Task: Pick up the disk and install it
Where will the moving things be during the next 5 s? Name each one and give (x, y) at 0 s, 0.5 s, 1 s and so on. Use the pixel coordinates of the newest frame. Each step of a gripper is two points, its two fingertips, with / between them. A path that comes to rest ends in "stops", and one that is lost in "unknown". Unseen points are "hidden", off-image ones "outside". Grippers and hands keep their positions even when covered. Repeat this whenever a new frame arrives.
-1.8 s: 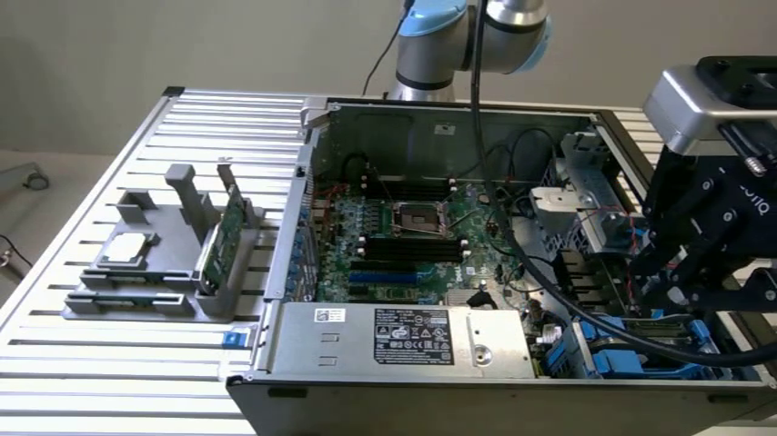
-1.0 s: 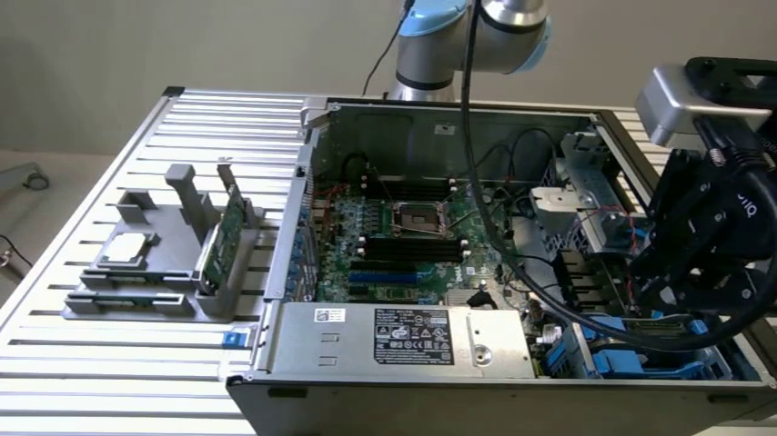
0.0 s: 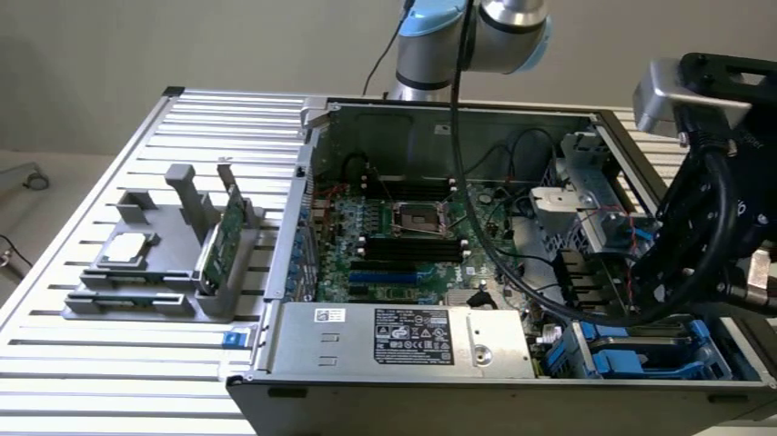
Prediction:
gripper: (641, 279)/(643, 307) (643, 280)/(642, 307) (645, 281)/(641, 306) (647, 282)/(640, 306) (649, 284)/(639, 306) (651, 285)/(638, 306) (654, 287)/(637, 305) (656, 289)/(637, 305) (658, 291)/(636, 305) stops

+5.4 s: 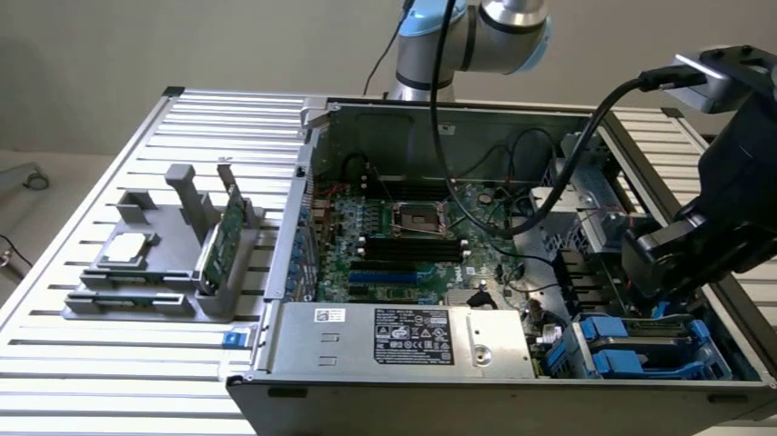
gripper: (664, 297)/(635, 304) (665, 299)/(635, 304) (667, 301)/(635, 303) (669, 304)/(635, 303) (670, 306)/(636, 303) (671, 309)/(636, 303) (671, 312)/(636, 303) (670, 314)/(634, 304) (667, 313)/(632, 301) (669, 312)/(634, 299) (675, 312)/(640, 299)

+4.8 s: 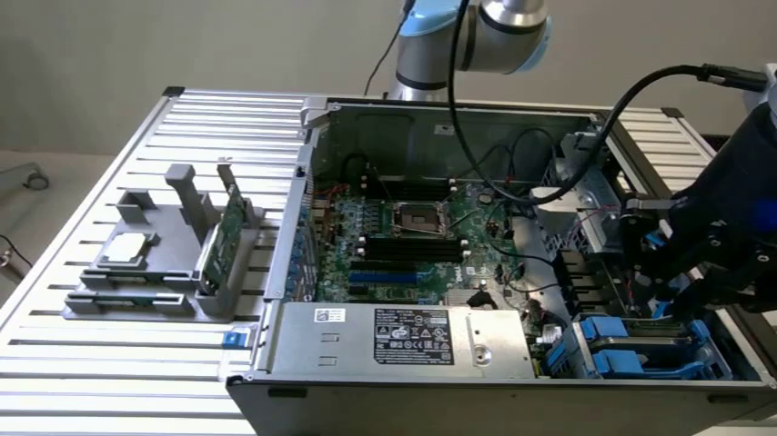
gripper: (673, 312)/(638, 299) (677, 314)/(642, 300) (679, 317)/(644, 302) (681, 320)/(647, 304) (682, 323)/(648, 307) (682, 326)/(648, 310) (683, 328)/(650, 311) (684, 332)/(651, 314) stops

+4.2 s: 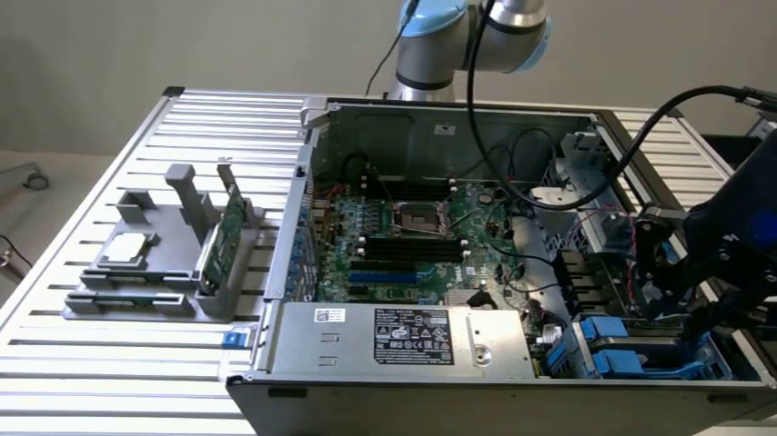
gripper: (684, 333)/(651, 314) (683, 334)/(650, 314) (684, 335)/(650, 315) (687, 336)/(653, 316) (688, 333)/(655, 312) (695, 329)/(662, 309) (697, 328)/(664, 307) stops

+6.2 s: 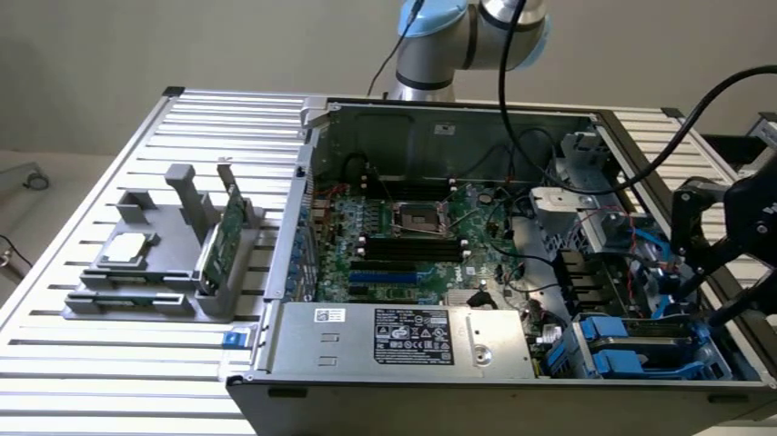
gripper: (713, 320)/(680, 298) (707, 328)/(676, 305) (702, 332)/(671, 309) (697, 335)/(667, 312) (696, 335)/(667, 312) (696, 334)/(667, 311) (695, 334)/(666, 310) (694, 332)/(667, 309) (694, 332)/(667, 308) (694, 331)/(667, 308) (685, 324)/(674, 315)

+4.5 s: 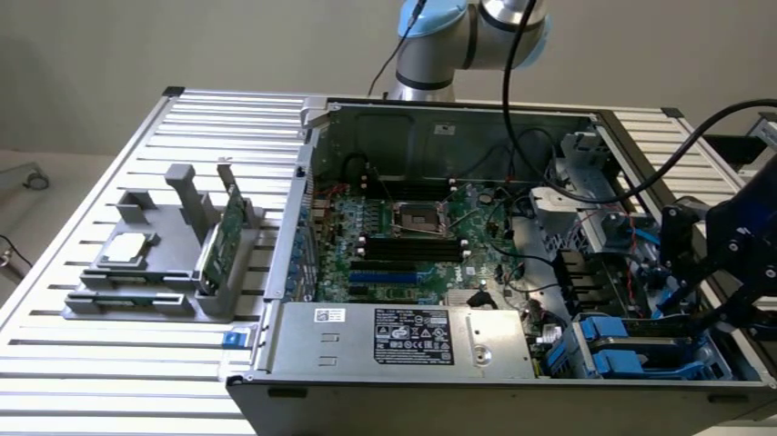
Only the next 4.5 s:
gripper: (694, 331)/(667, 308) (685, 324)/(674, 315) (684, 324)/(675, 314) (681, 322)/(675, 316) (681, 322)/(675, 316) (673, 321)/(667, 315) (667, 320)/(661, 314) (667, 317)/(661, 311) stops

